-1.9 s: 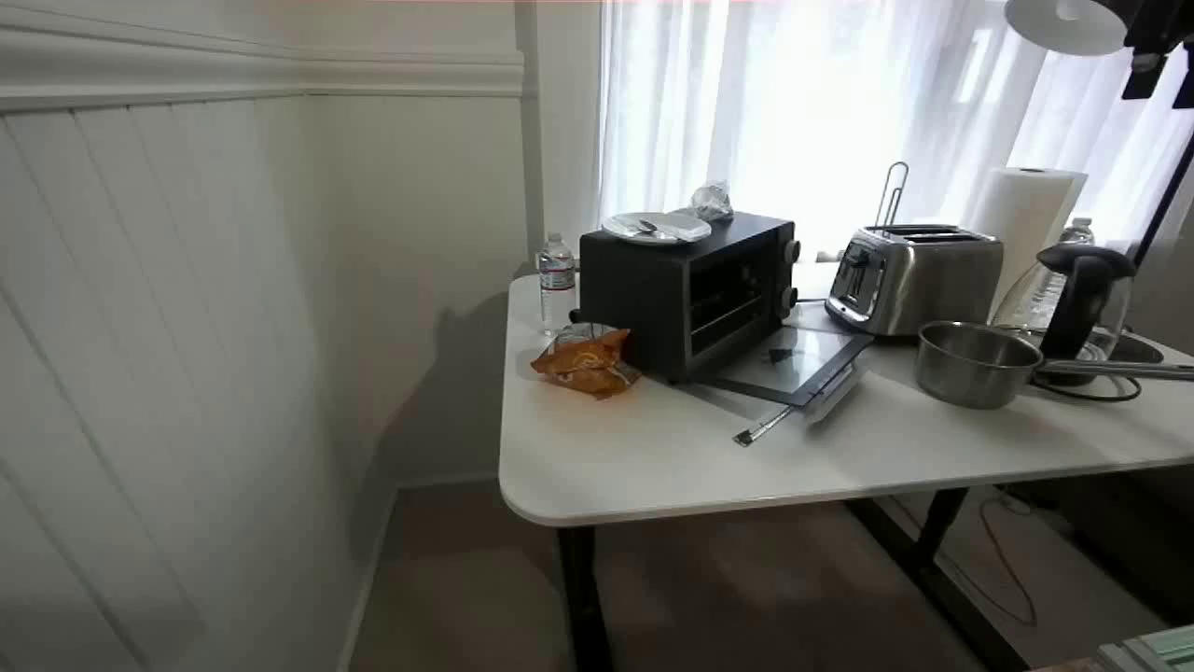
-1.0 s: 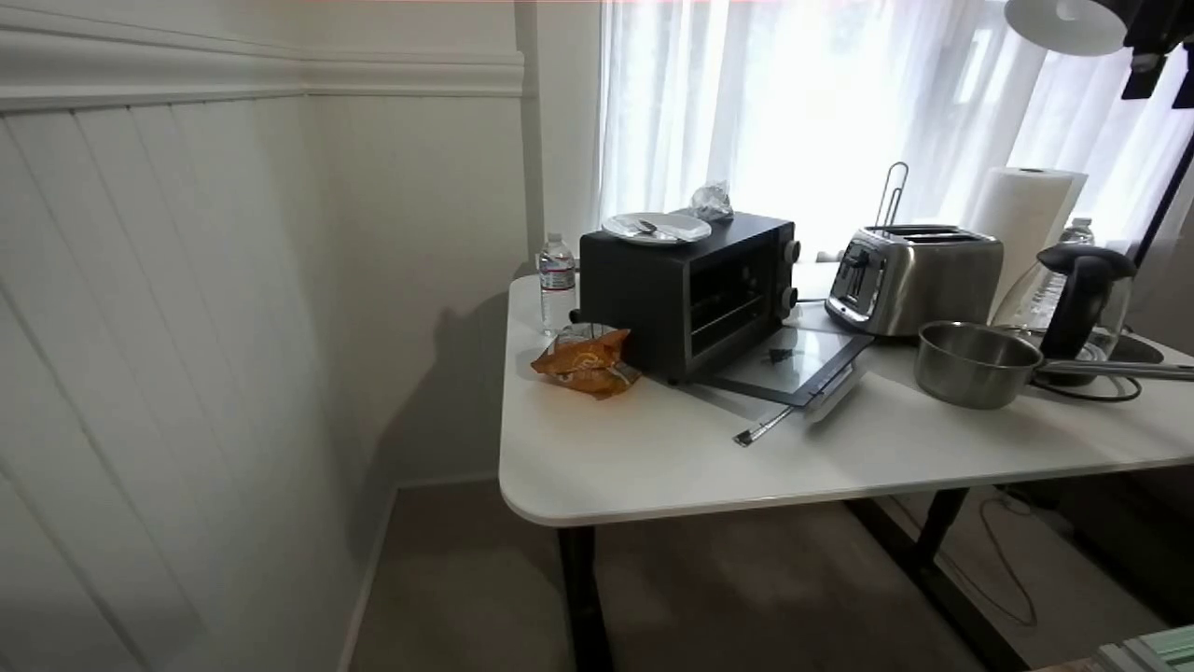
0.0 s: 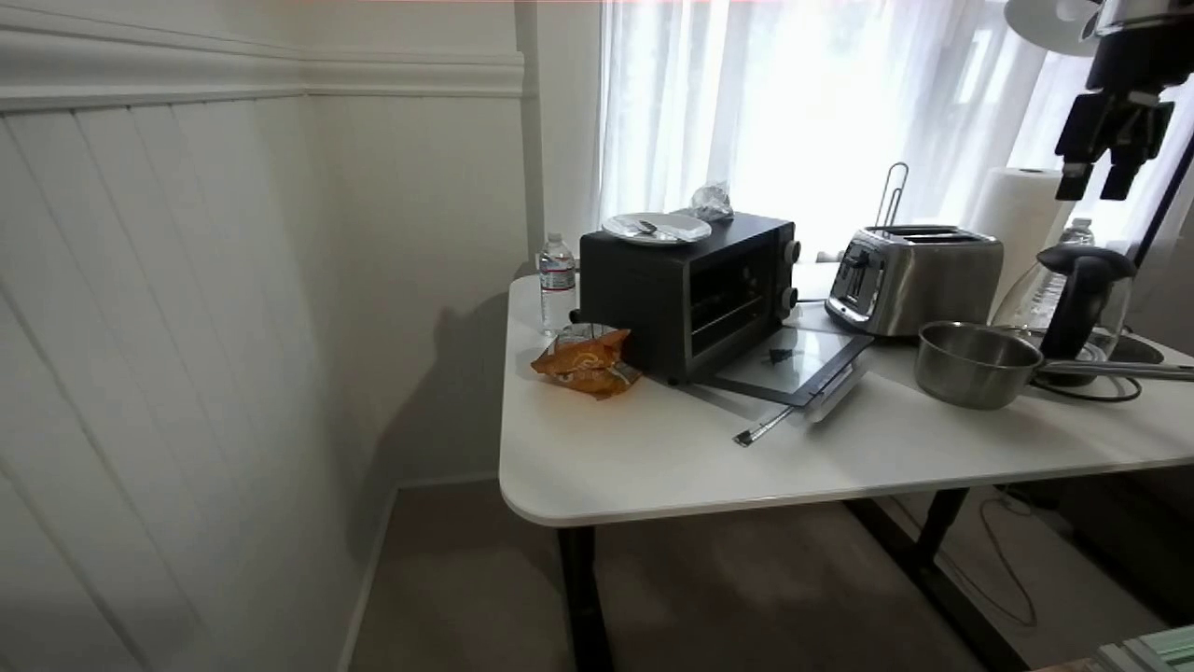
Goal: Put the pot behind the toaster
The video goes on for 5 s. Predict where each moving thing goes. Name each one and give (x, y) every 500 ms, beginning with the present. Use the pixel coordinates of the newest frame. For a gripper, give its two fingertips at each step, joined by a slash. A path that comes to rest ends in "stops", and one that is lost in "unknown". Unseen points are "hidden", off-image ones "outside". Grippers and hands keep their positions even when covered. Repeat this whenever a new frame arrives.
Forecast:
stainless steel saucepan: (987, 364) (987, 364) (987, 364) (987, 364) (987, 364) (987, 364) (987, 364) (984, 363) (980, 356) (971, 309) (958, 252)
gripper: (1111, 198)/(1072, 199) (1070, 252)/(1008, 255) (1057, 275)/(995, 282) (1027, 294)/(972, 302) (985, 338)/(936, 346) (969, 352)/(926, 363) (958, 348)/(924, 362) (946, 364)/(933, 371) (935, 371)/(932, 373) (927, 351)/(925, 353) (918, 261)/(915, 262)

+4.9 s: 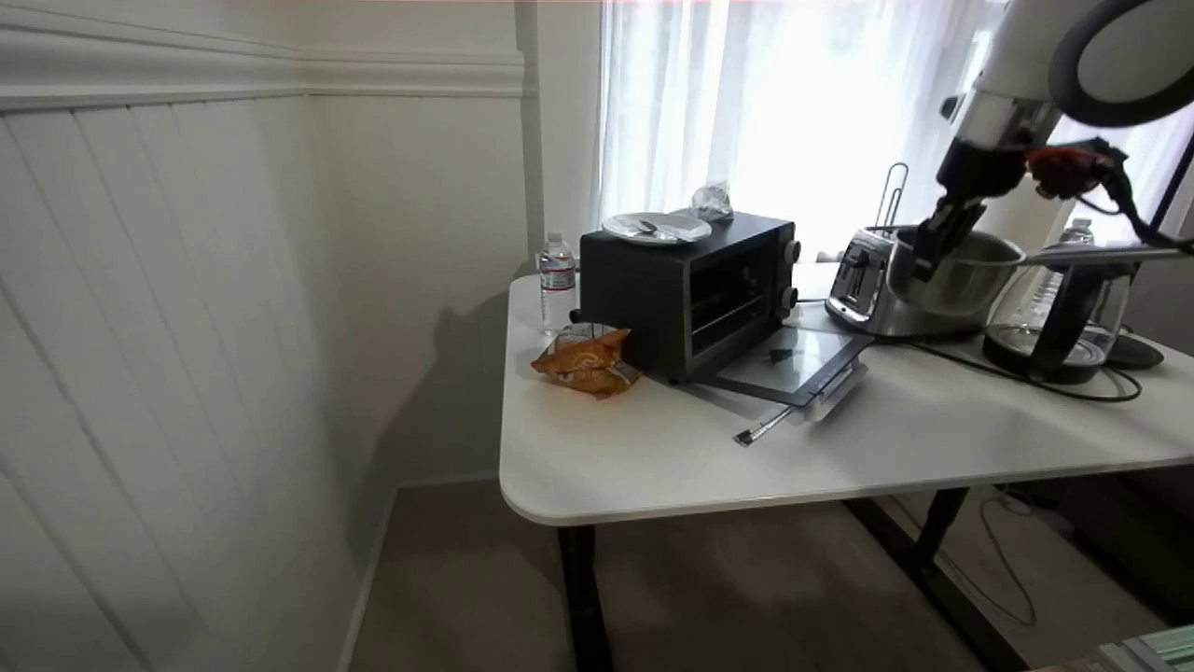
stainless steel saucepan: (963, 269) (924, 152) (886, 161) (885, 161) (859, 172) (815, 188) (804, 208) (794, 228) (792, 243) (794, 255) (795, 264)
gripper: (922, 280)/(920, 282) (887, 158)/(885, 160) (851, 171)/(849, 172) (852, 167)/(850, 169) (832, 186)/(830, 188) (800, 207)/(799, 209) (787, 224)/(787, 226) (793, 244)/(793, 246) (795, 267)/(795, 269) (800, 272)/(800, 274) (800, 276)/(800, 278)

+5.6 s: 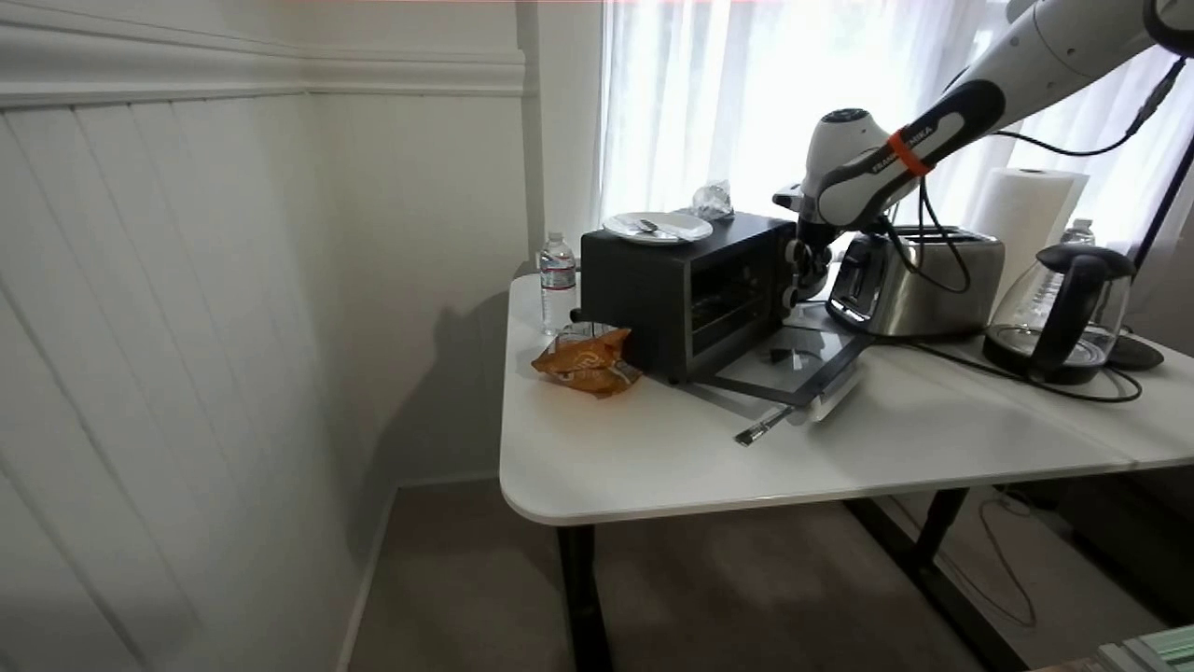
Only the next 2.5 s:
gripper: (802, 287)/(802, 289) (800, 275)/(807, 289) (804, 248)/(815, 274) (828, 215)/(836, 230) (882, 184)/(879, 188) (923, 180)/(901, 181)

